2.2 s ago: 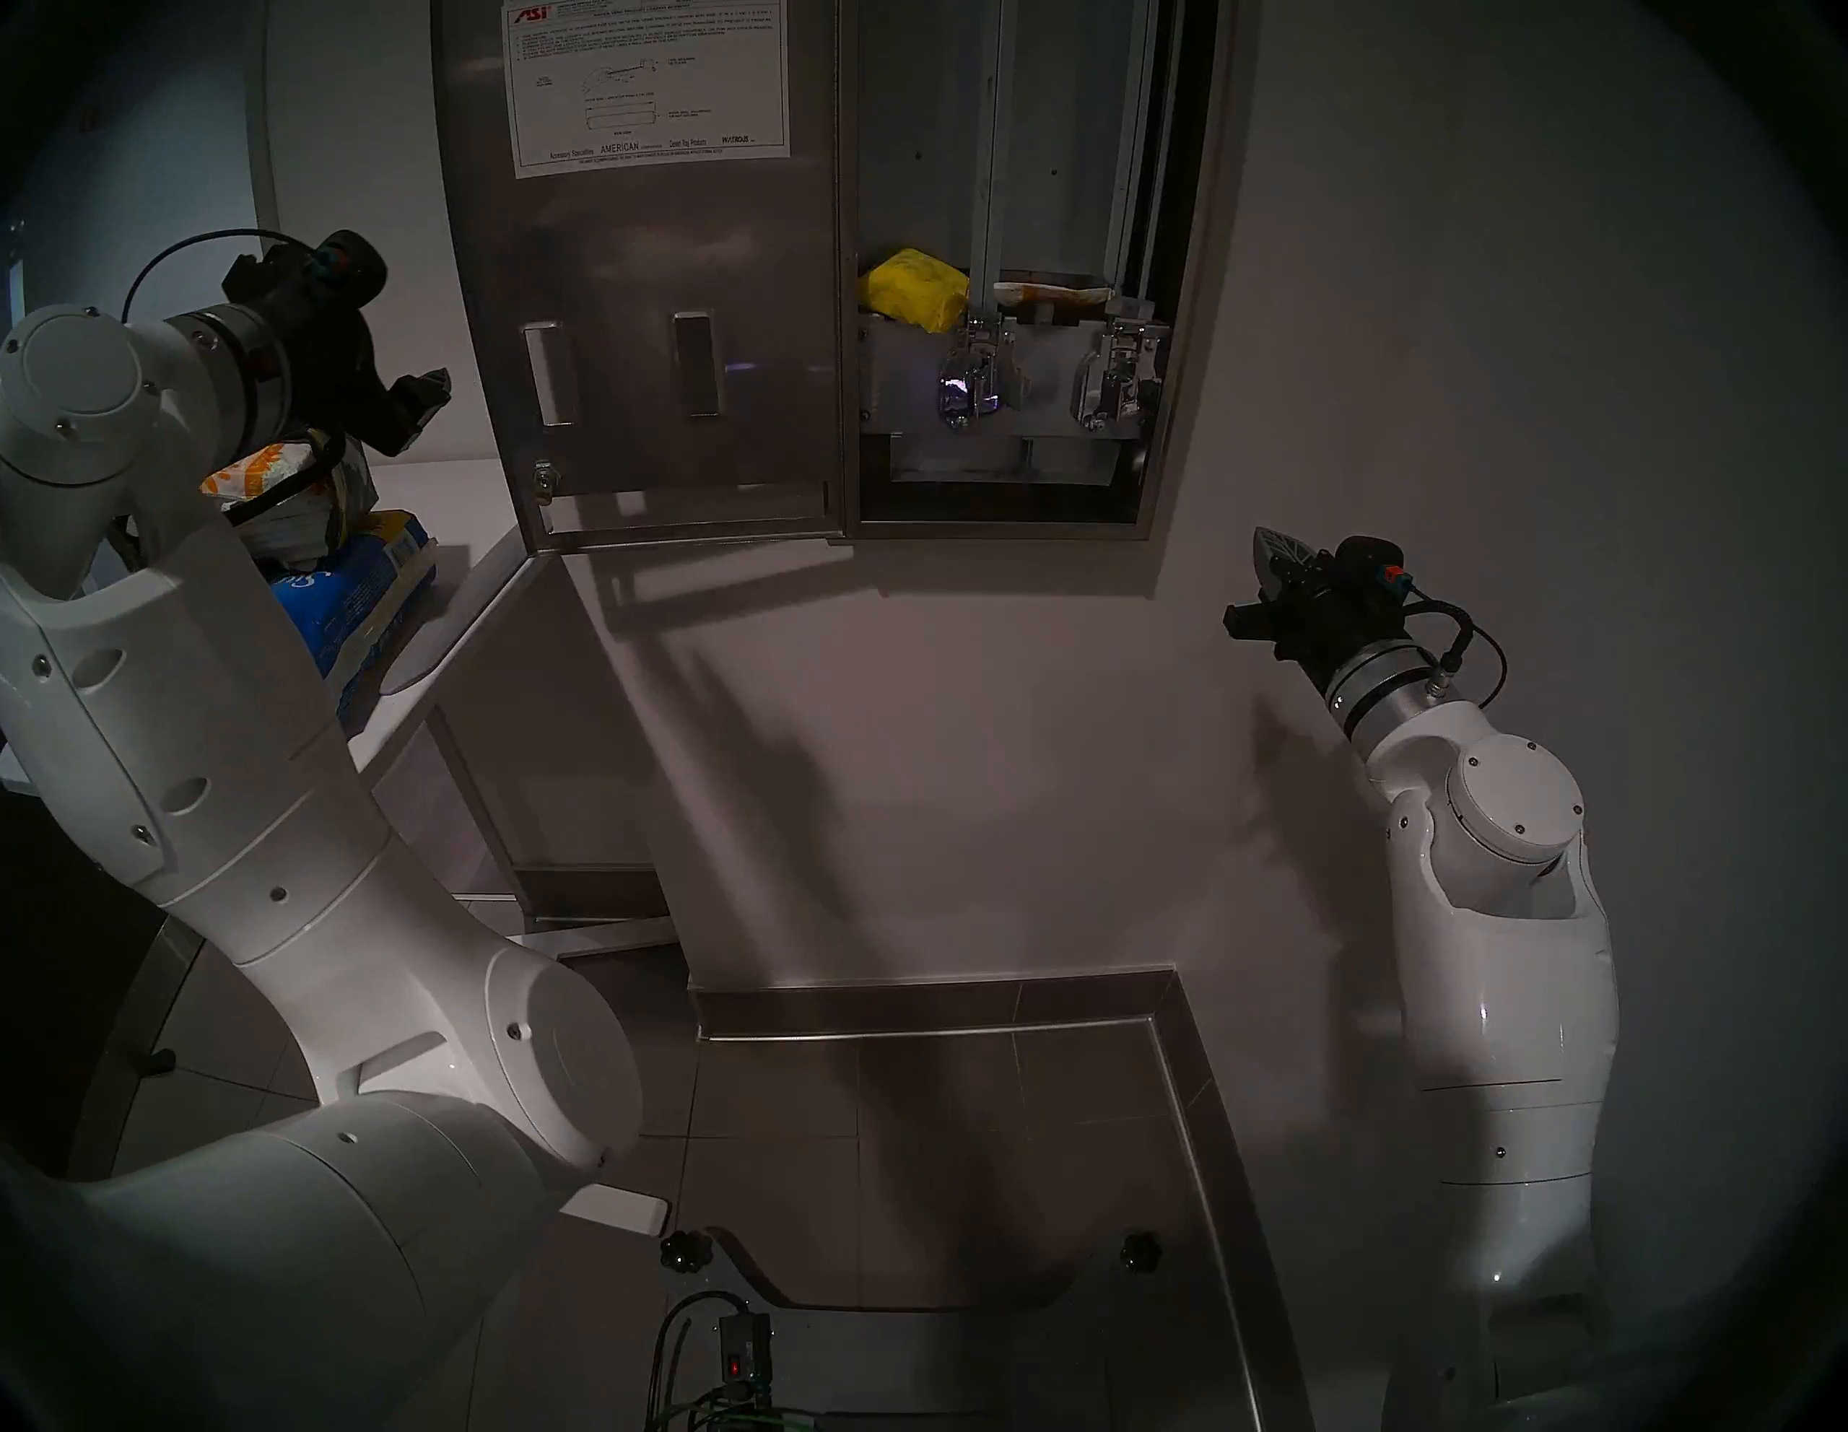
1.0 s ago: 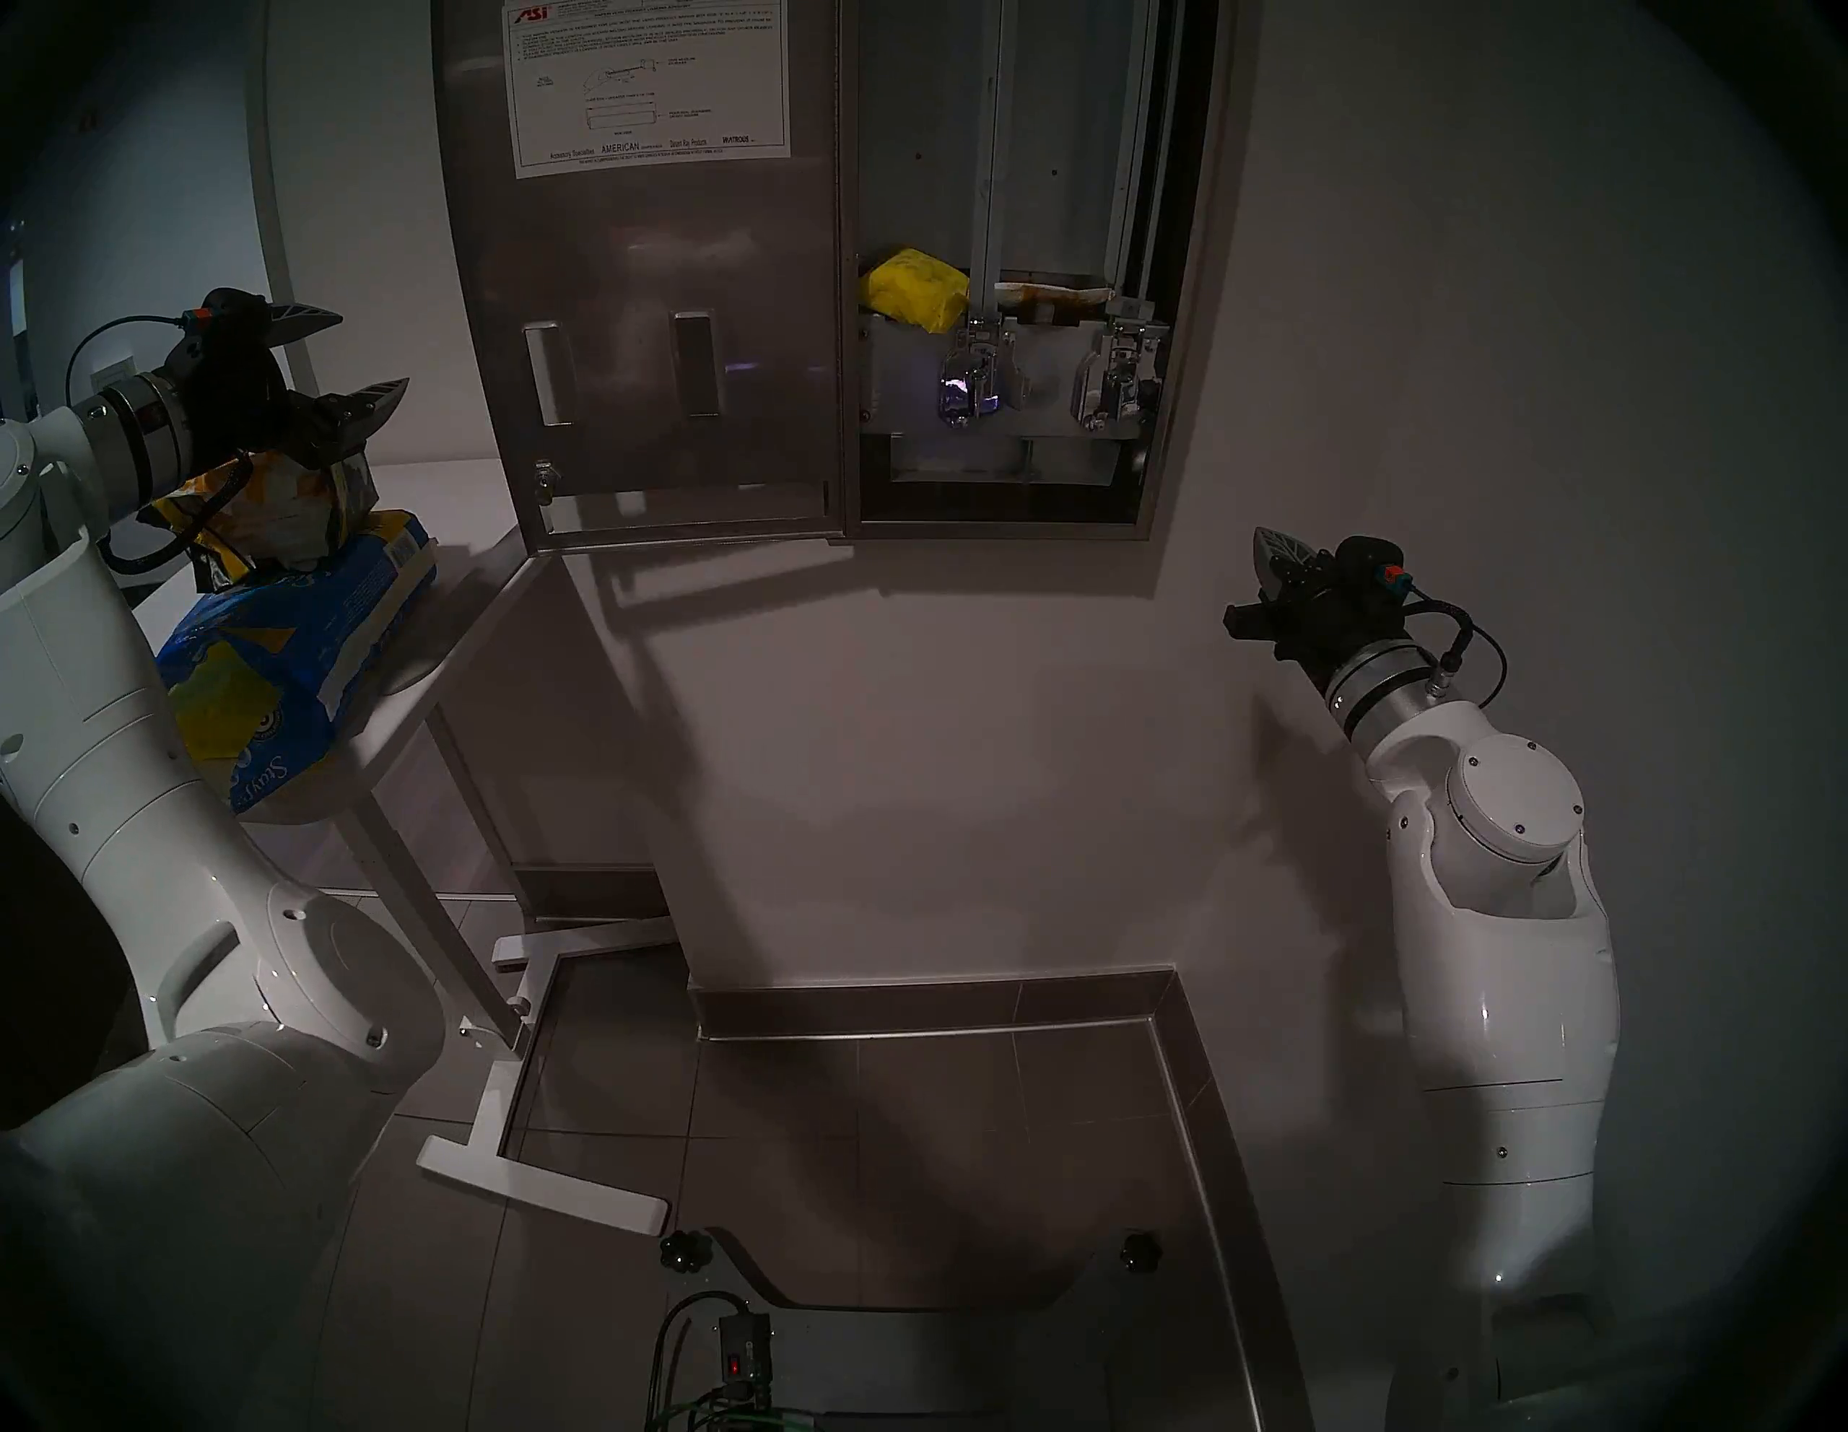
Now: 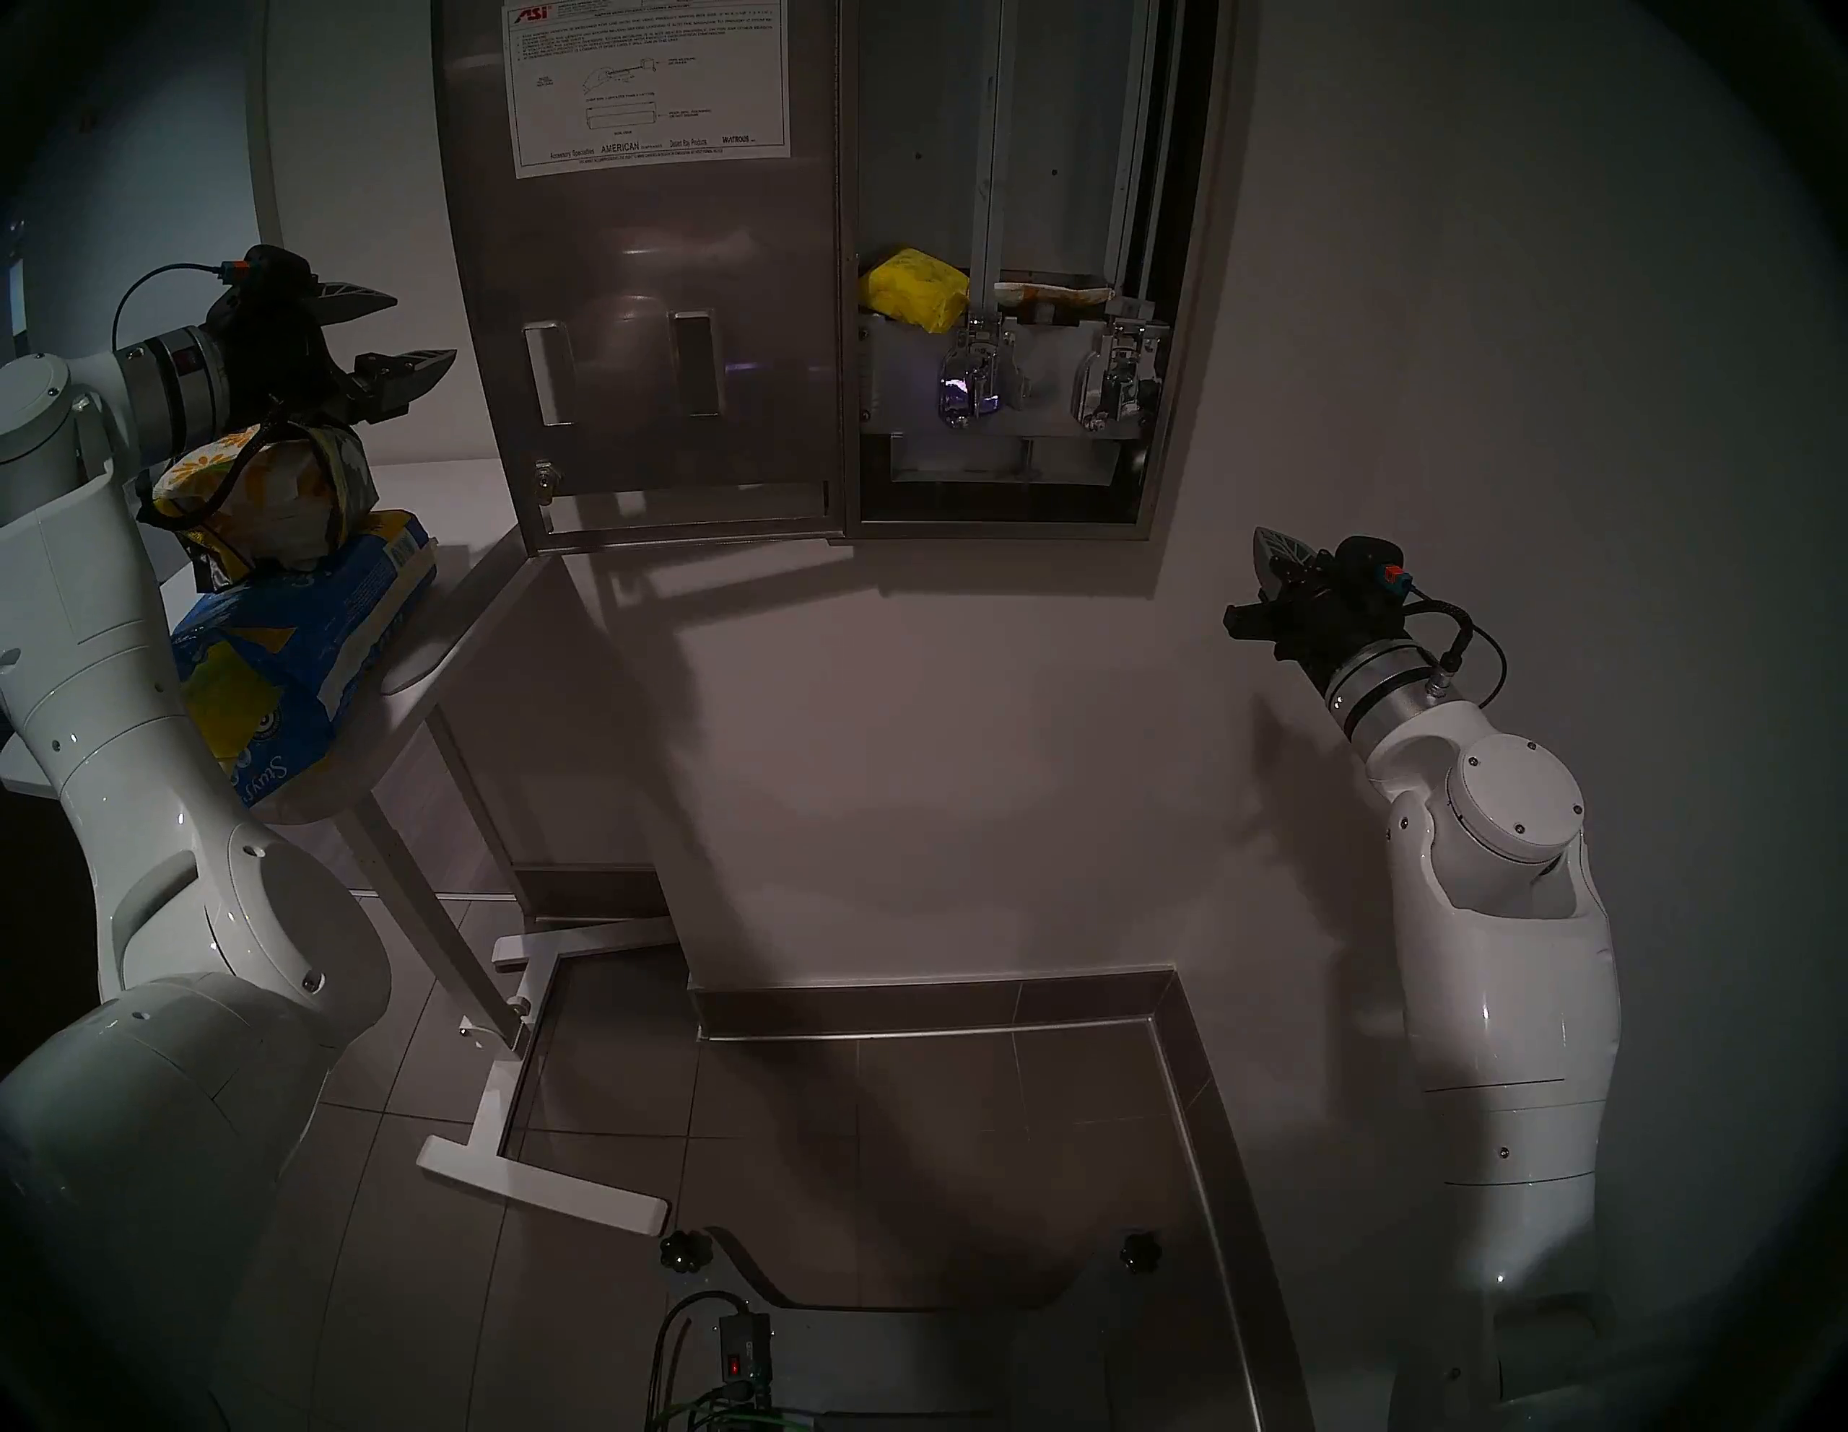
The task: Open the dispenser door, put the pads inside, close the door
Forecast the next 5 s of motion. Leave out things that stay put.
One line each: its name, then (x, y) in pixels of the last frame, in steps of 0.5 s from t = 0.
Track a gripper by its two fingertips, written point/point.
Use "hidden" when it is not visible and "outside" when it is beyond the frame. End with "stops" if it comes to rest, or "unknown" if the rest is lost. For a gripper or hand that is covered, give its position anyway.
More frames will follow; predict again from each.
stainless steel dispenser door: (650, 260) (650, 260) (650, 260) (650, 260) (650, 260) (648, 261) (645, 265) (641, 268) (641, 277) (644, 283) (759, 304)
robot's left gripper: (342, 299)/(402, 353) (362, 290)/(423, 334) (385, 270)/(448, 308) (391, 248)/(455, 286) (385, 251)/(450, 285) (415, 251)/(480, 284) (444, 242)/(508, 281) (419, 203)/(493, 239) (464, 163)/(547, 195) (470, 134)/(563, 158) outside

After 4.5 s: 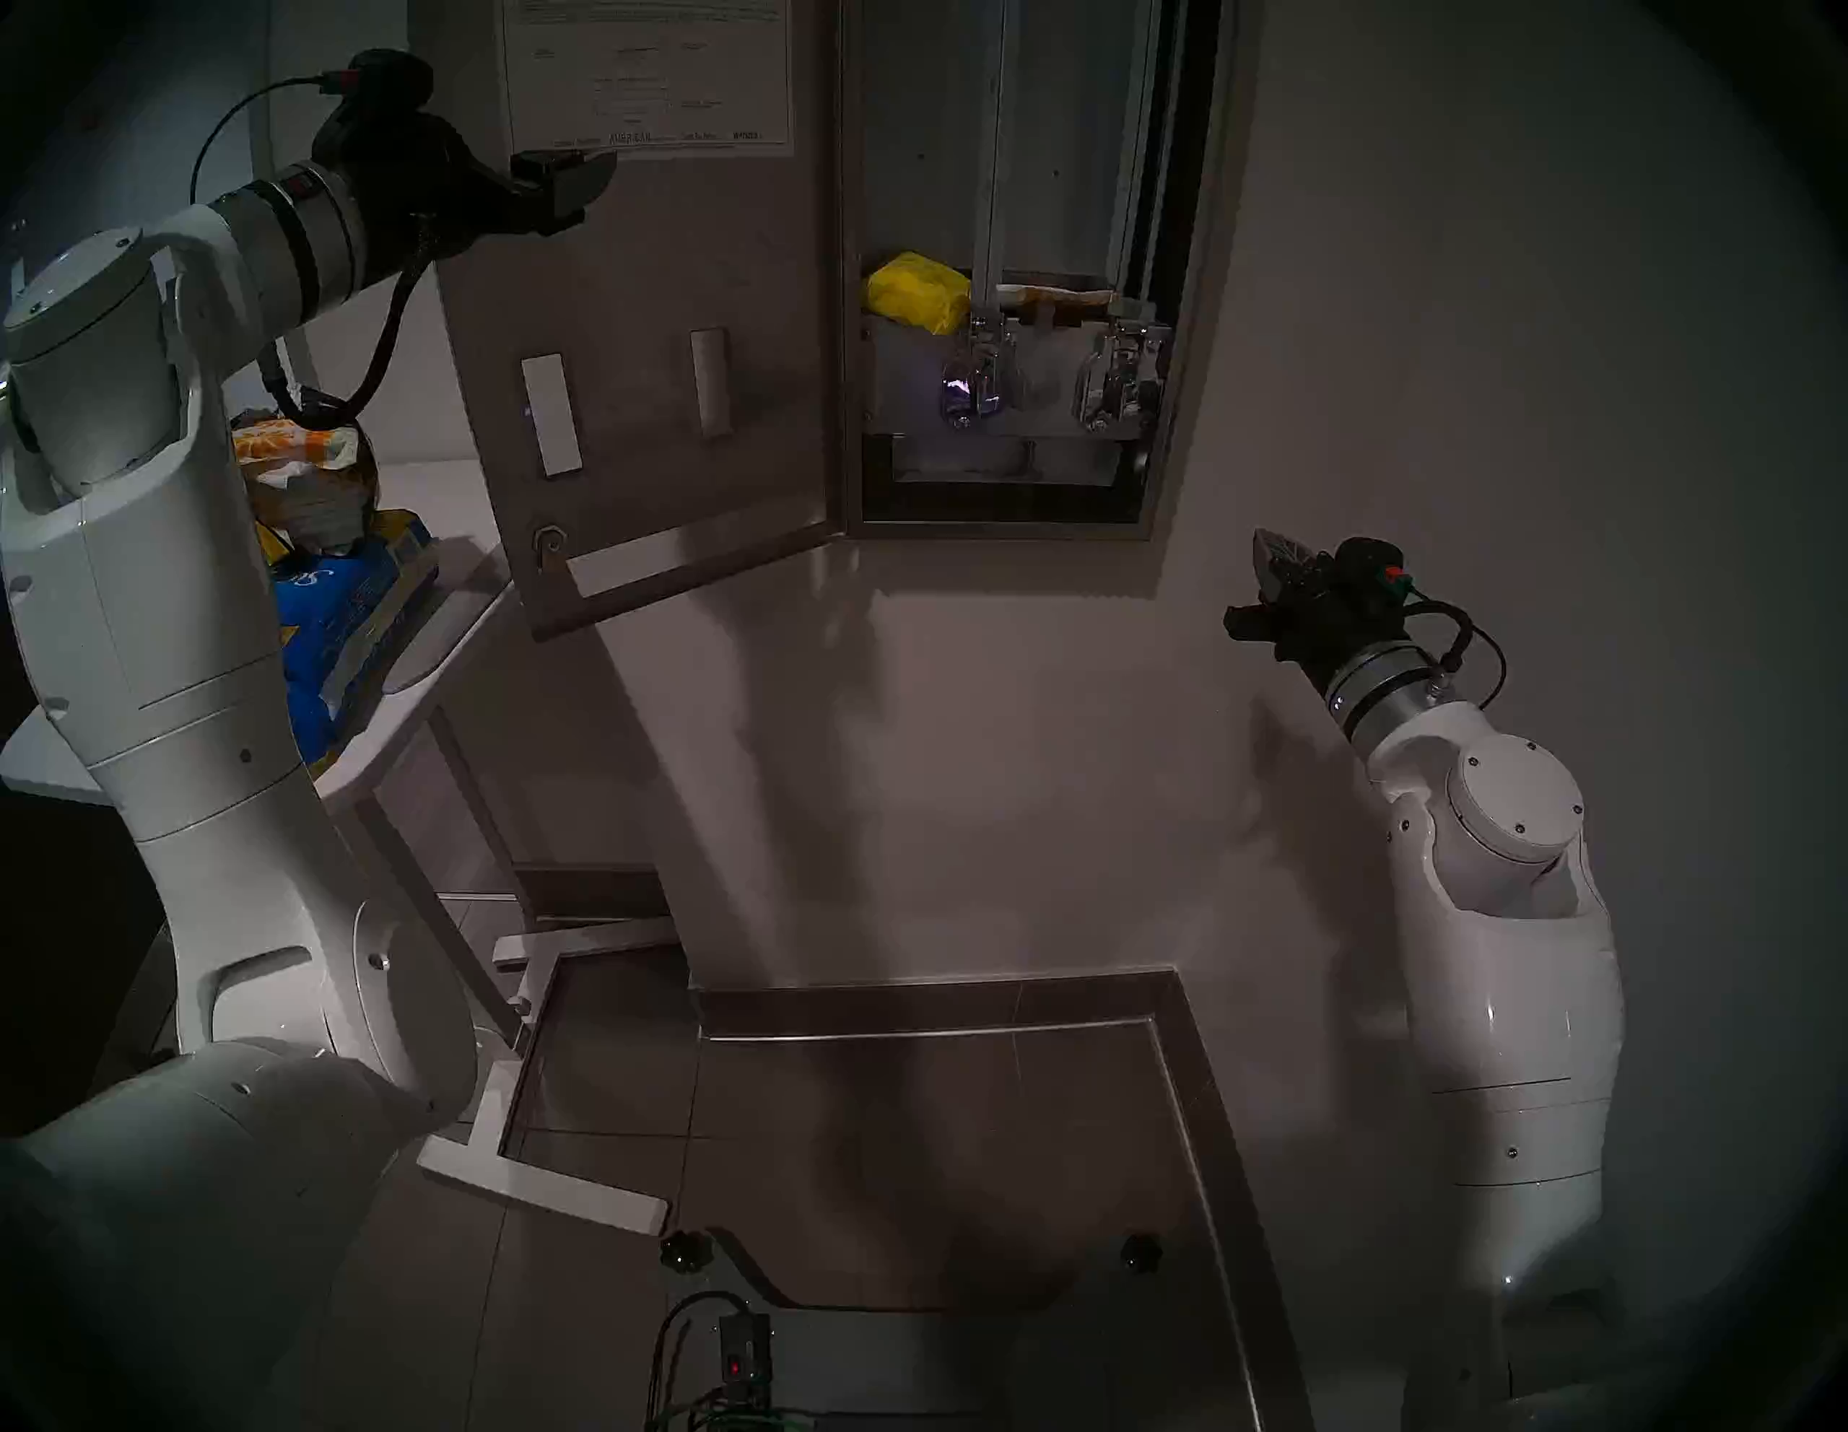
stainless steel dispenser door: (644, 283) (759, 304) (856, 308) (940, 301) (1006, 294) (1027, 280) (1033, 268) stops
robot's left gripper: (470, 134)/(563, 158) outside outside (680, 128)/(684, 130) (761, 302)/(765, 306) (769, 317)/(773, 321) (712, 358)/(716, 362) (694, 437)/(698, 441) (684, 561)/(686, 564) (692, 672)/(694, 675) (681, 729)/(683, 733)

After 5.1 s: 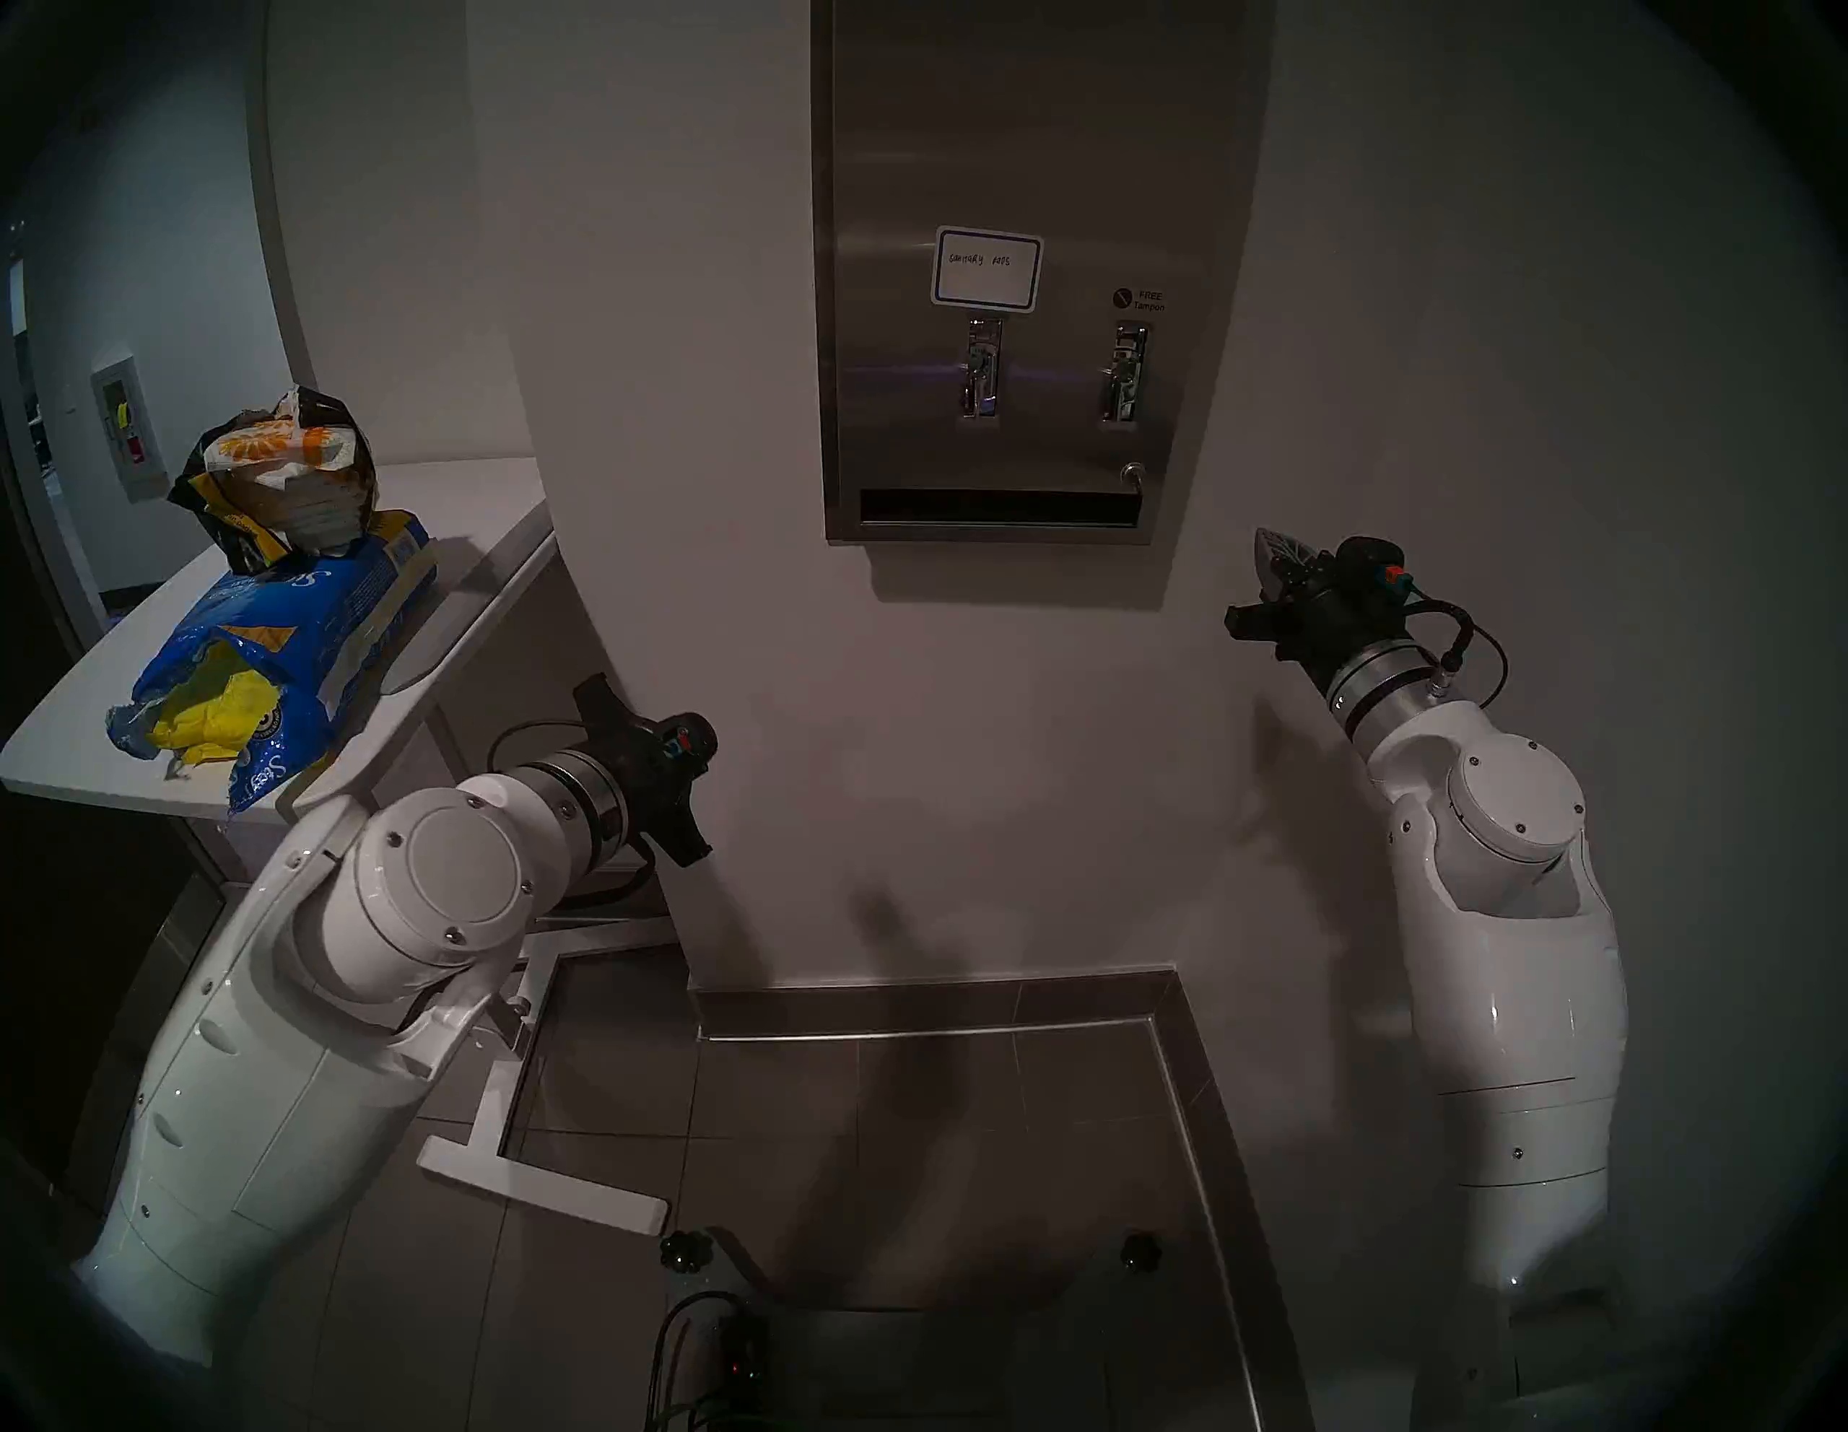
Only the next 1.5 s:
robot's left gripper: (686, 740)/(688, 743) (700, 726)/(702, 728) (683, 666)/(685, 669) (689, 612)/(691, 615)

